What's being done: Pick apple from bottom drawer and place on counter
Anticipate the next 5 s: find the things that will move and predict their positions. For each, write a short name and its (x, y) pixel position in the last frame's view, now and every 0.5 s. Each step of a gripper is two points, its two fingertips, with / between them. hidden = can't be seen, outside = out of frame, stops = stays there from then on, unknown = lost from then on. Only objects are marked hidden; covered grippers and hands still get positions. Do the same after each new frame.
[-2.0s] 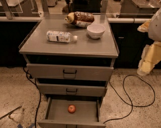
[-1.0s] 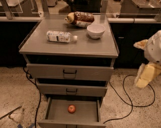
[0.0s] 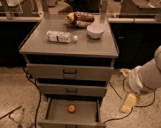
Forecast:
robot gripper with yellow fingers: (120, 70)/(121, 112) (115, 80)/(115, 120) (113, 82)/(113, 121) (111, 85)/(110, 122) (106, 88)/(106, 122) (101, 90)/(102, 122) (97, 93)/(98, 123) (96, 94)/(98, 123) (94, 95)/(96, 123) (92, 96)/(94, 122) (89, 97)/(91, 122)

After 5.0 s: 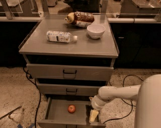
robot gripper with yellow fingers: (89, 97)/(91, 122) (85, 100)/(87, 123) (83, 100)/(85, 122) (79, 99)/(81, 121) (75, 99)/(78, 120) (74, 100)/(77, 120) (73, 101)/(76, 121) (73, 102)/(75, 123) (73, 103)/(74, 123) (73, 102)/(75, 123) (73, 102)/(76, 122)

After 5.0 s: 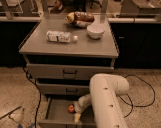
robot gripper with yellow fingers: (73, 102)/(76, 122) (74, 101)/(76, 122) (75, 101)/(77, 122) (75, 101)/(77, 122) (75, 101)/(77, 122) (72, 99)/(74, 120) (72, 100)/(75, 121) (72, 101)/(74, 121) (71, 102)/(73, 120) (71, 103)/(73, 120) (70, 104)/(72, 119)

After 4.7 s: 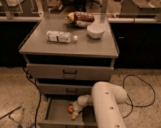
red apple: (72, 109) (72, 110) (72, 111) (71, 112) (72, 111) (72, 109) (73, 107) (74, 105) (74, 104) (73, 102) (73, 101)
robot gripper with yellow fingers: (70, 103)/(72, 120) (70, 104)/(72, 118) (70, 105)/(72, 117) (70, 106)/(71, 116) (70, 106)/(71, 116) (71, 103)/(72, 114) (72, 101)/(73, 112) (72, 100)/(74, 111) (73, 98)/(74, 110) (72, 96)/(73, 108) (71, 95)/(72, 107)

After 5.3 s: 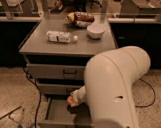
red apple: (72, 100) (69, 100) (68, 96) (68, 90) (66, 86) (65, 84) (61, 79) (57, 71) (52, 66) (49, 62) (48, 56)
robot gripper with yellow fingers: (70, 94)/(71, 106) (68, 93)/(69, 106) (67, 90)/(68, 103) (66, 84)/(69, 97) (63, 79)/(67, 92) (62, 77)/(66, 90) (58, 71)/(63, 85) (53, 64)/(60, 77) (48, 58)/(56, 72) (45, 54)/(54, 69) (44, 48)/(53, 62)

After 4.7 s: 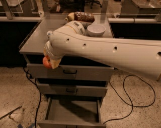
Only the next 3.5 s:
red apple: (49, 62) (47, 54) (42, 47) (34, 41) (26, 35) (42, 22) hidden hidden
robot gripper with yellow fingers: (45, 54)/(54, 69) (44, 46)/(53, 59) (45, 41)/(52, 52) (46, 39)/(51, 45) (47, 37)/(49, 39) (47, 37)/(49, 39) (47, 37)/(50, 39) (45, 33)/(51, 42)

